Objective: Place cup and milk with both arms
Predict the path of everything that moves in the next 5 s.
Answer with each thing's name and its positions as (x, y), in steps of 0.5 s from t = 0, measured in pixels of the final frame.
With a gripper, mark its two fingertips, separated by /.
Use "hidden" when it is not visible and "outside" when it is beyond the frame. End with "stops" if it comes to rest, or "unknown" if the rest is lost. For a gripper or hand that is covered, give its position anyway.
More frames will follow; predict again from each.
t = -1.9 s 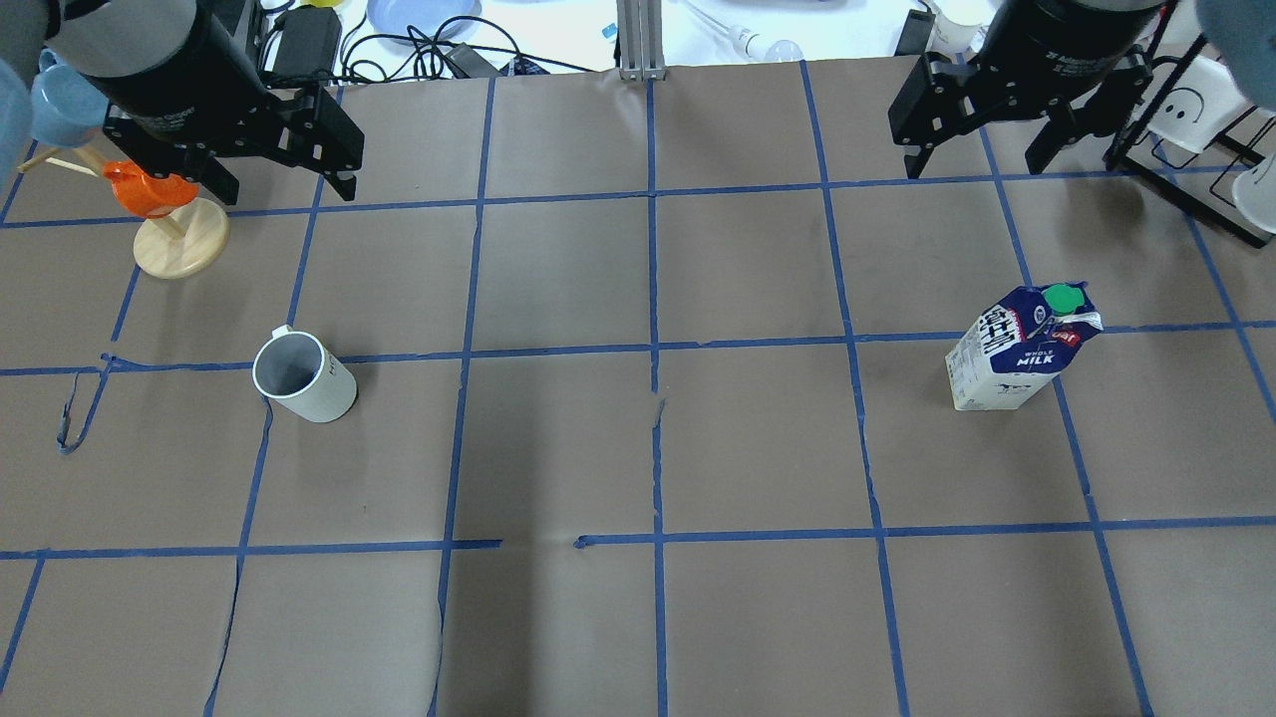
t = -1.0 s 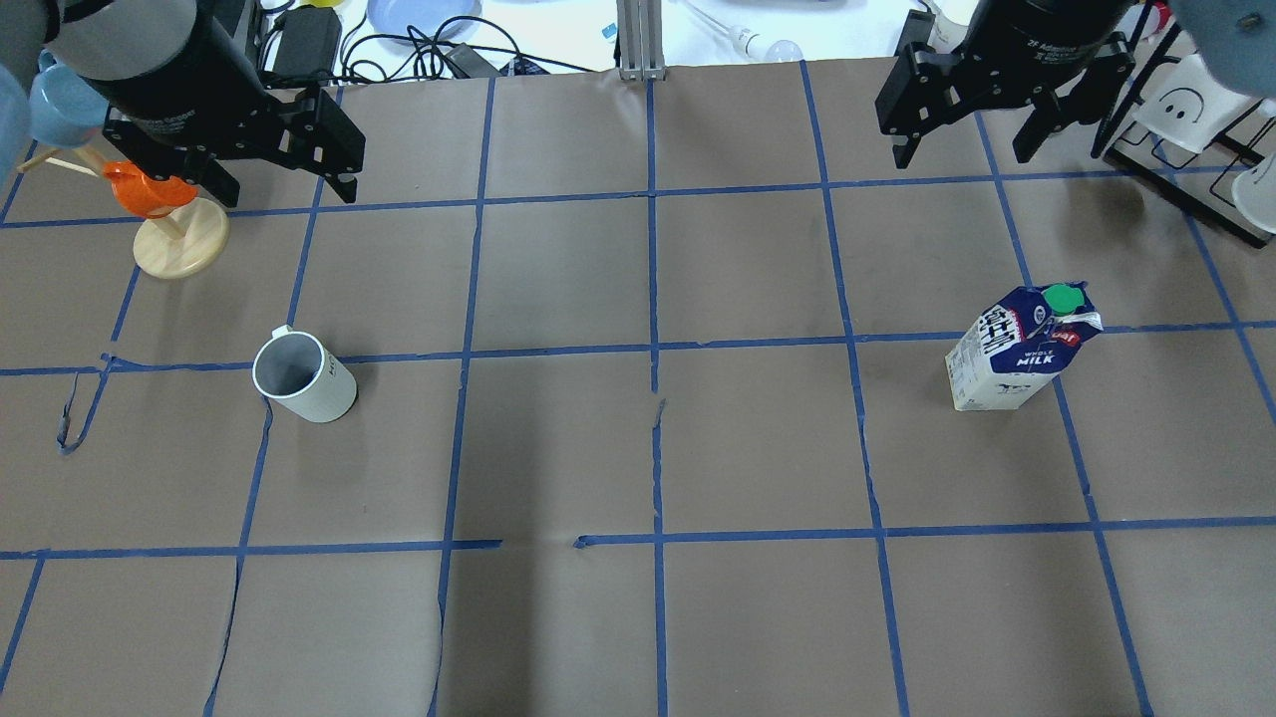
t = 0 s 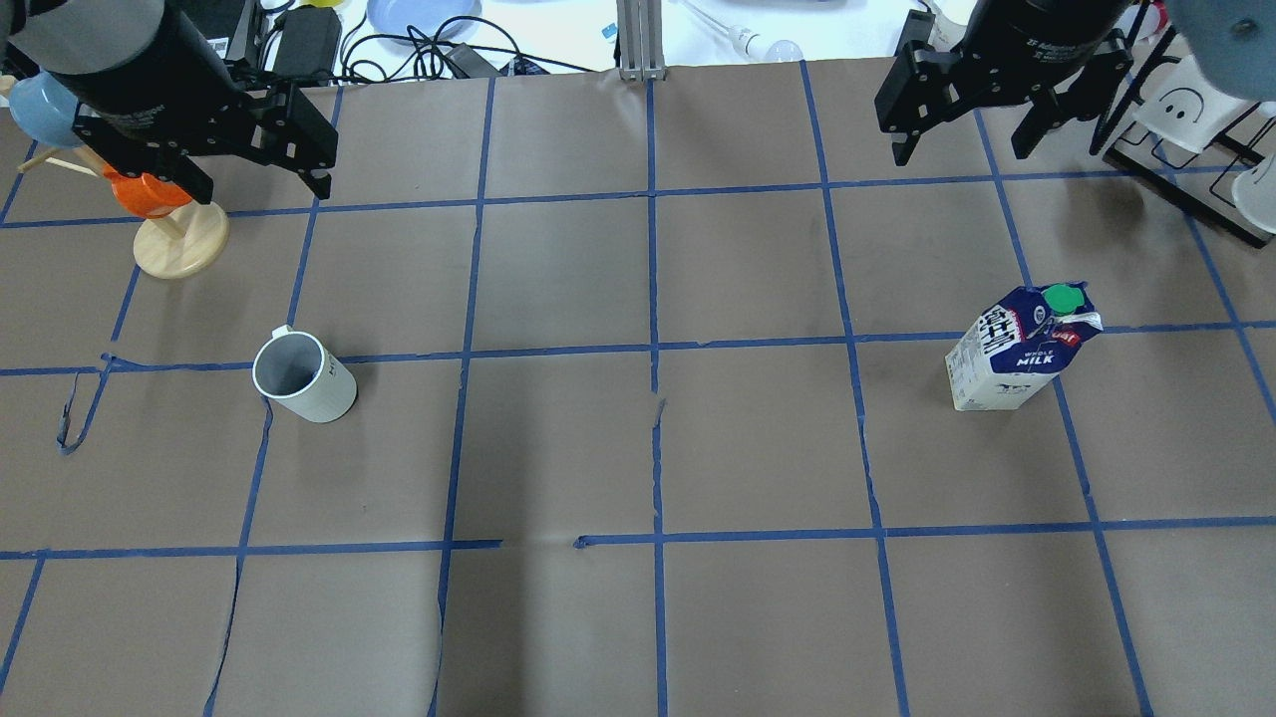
white mug: (305, 374) (305, 374) (305, 374) (305, 374) (305, 374) (311, 367) (319, 356) (335, 342) (483, 328) (618, 363) (653, 387)
robot's left gripper: (213, 195)/(322, 189) (168, 234)/(270, 224) (152, 260)/(247, 251) (167, 323)/(247, 316) (201, 360)/(274, 353) (246, 375)/(290, 372) (275, 373)/(281, 373) (296, 343)/(300, 343) (446, 313)/(450, 313) (590, 364)/(593, 363) (622, 392)/(628, 390)

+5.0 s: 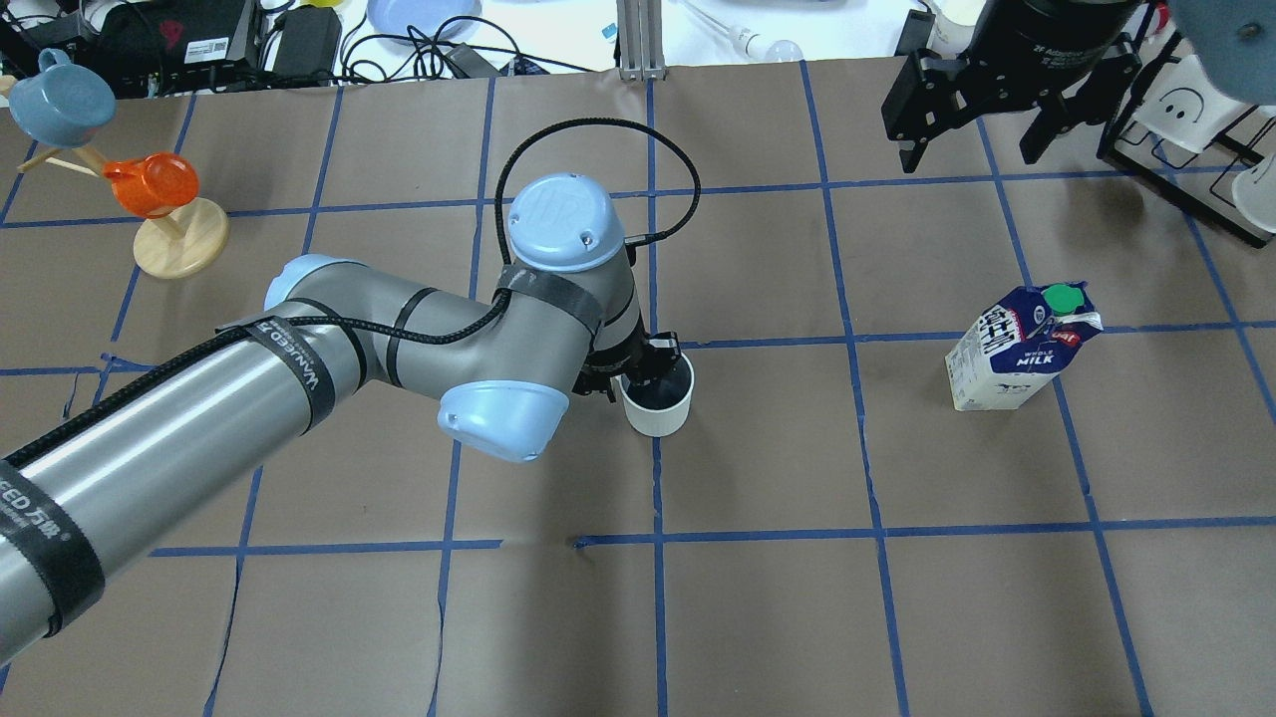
blue and white milk carton: (1021, 349) (1021, 349) (1021, 349) (1021, 349) (1021, 349) (1021, 349) (1021, 349) (1021, 349) (1021, 349) (1025, 356) (981, 325)
robot's left gripper: (620, 390)/(630, 388) (535, 313)/(610, 294) (341, 217)/(429, 208) (218, 169)/(325, 160) stops
robot's right gripper: (911, 162)/(1022, 154) (911, 162)/(1022, 154) (911, 162)/(1022, 154) (911, 162)/(1022, 154) (910, 162)/(1022, 155) (916, 205)/(1022, 195) (1034, 232)/(1133, 229) (1018, 278)/(1107, 279) (1012, 305)/(1096, 305) (1035, 335)/(1076, 335) (999, 303)/(1034, 301)

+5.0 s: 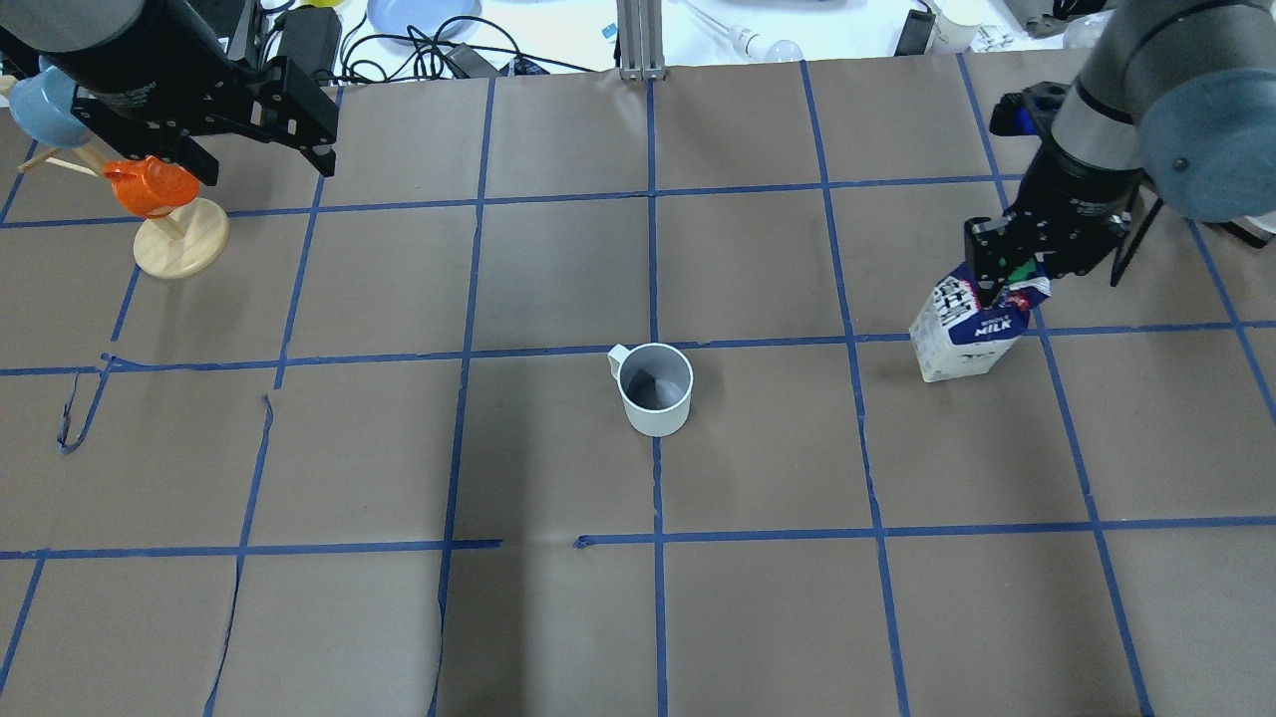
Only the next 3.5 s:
blue and white milk carton: (975, 321) (828, 338) (759, 374) (749, 378) stops
robot's right gripper: (983, 299)/(1018, 297) (821, 312)/(857, 312) (750, 356)/(786, 357) (740, 364)/(776, 366) (722, 317)/(811, 321) (756, 212)/(861, 213) (812, 156)/(926, 159) (853, 123)/(970, 127)

